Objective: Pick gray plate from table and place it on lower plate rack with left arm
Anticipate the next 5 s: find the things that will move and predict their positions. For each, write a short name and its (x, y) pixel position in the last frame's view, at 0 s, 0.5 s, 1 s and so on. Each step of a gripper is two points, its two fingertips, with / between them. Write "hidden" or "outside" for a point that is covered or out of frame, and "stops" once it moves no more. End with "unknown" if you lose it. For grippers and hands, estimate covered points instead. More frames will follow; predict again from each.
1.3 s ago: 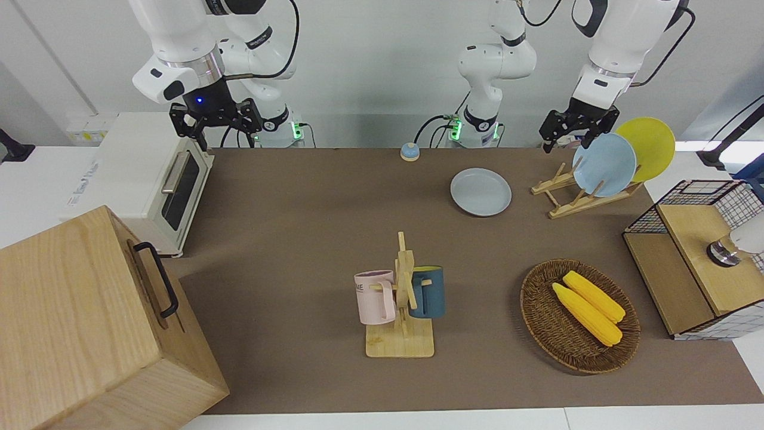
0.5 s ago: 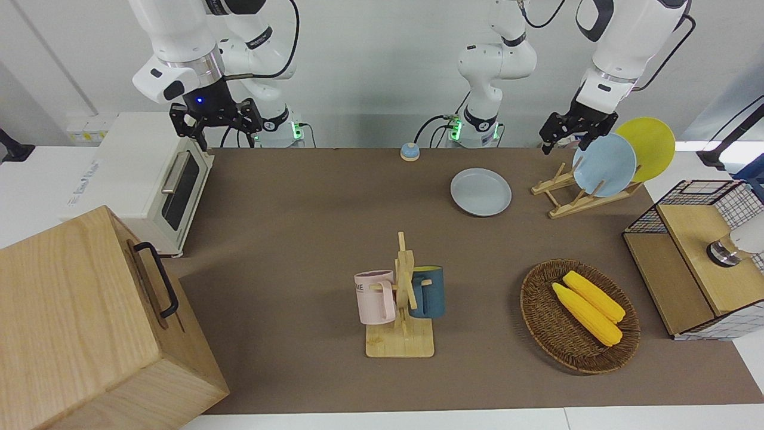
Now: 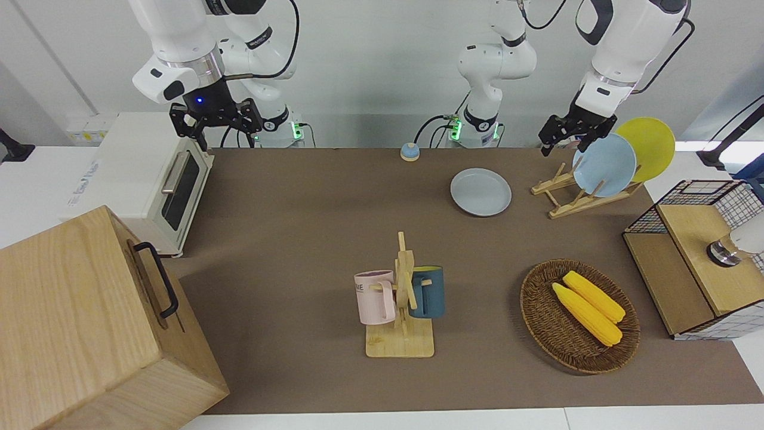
gray plate: (481, 191) (481, 191) (481, 191) (481, 191) (481, 191) (481, 191) (481, 192) (481, 192) (484, 195) (488, 199) (501, 194)
robot's left gripper: (546, 154)/(579, 150) (540, 164)/(572, 160) (527, 178)/(557, 174) (515, 179)/(543, 174) (506, 184)/(532, 180) (498, 189)/(523, 184) (499, 190)/(515, 186) (505, 189)/(508, 189) (506, 188)/(506, 188) (513, 191)/(513, 191) (523, 184)/(524, 183)

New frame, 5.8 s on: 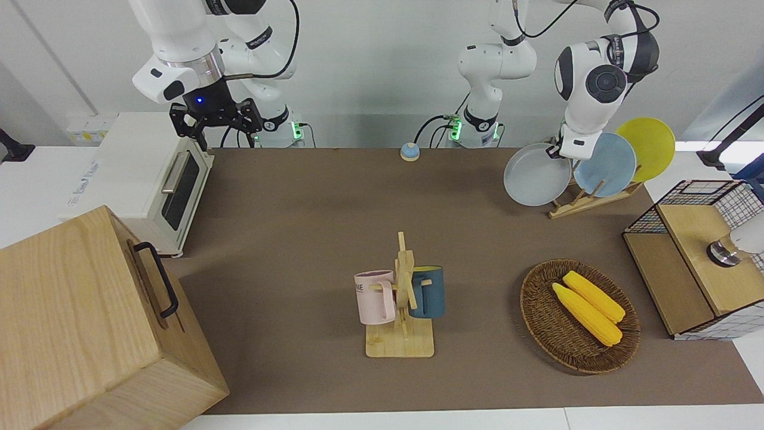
gray plate: (537, 174) (566, 165) (567, 168) (571, 167) (575, 169) (577, 171) (571, 177) stops
robot's left gripper: (576, 141)/(576, 141) (587, 138)/(587, 138) (593, 141)/(593, 141) (590, 140)/(590, 139) (591, 143)/(591, 143) (594, 142)/(595, 142) (584, 154)/(584, 154) (579, 158)/(580, 157) (564, 169)/(582, 152) (550, 173)/(576, 150) (543, 167)/(570, 144)

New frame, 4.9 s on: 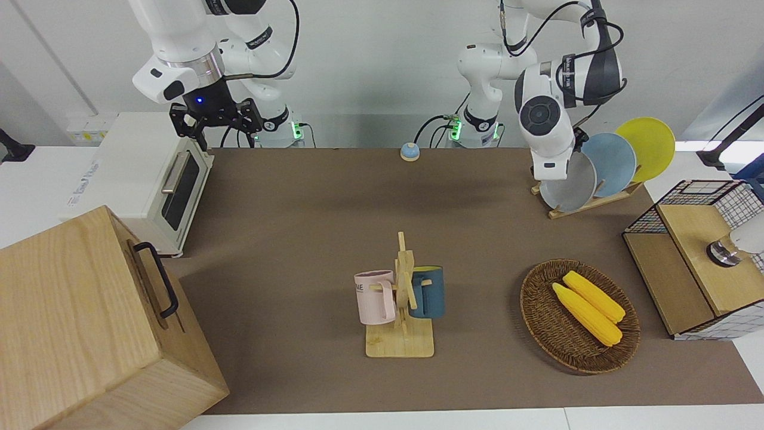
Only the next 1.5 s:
robot's left gripper: (543, 170)/(570, 146) (544, 154)/(576, 136) (543, 137)/(578, 129) (551, 123)/(587, 120)

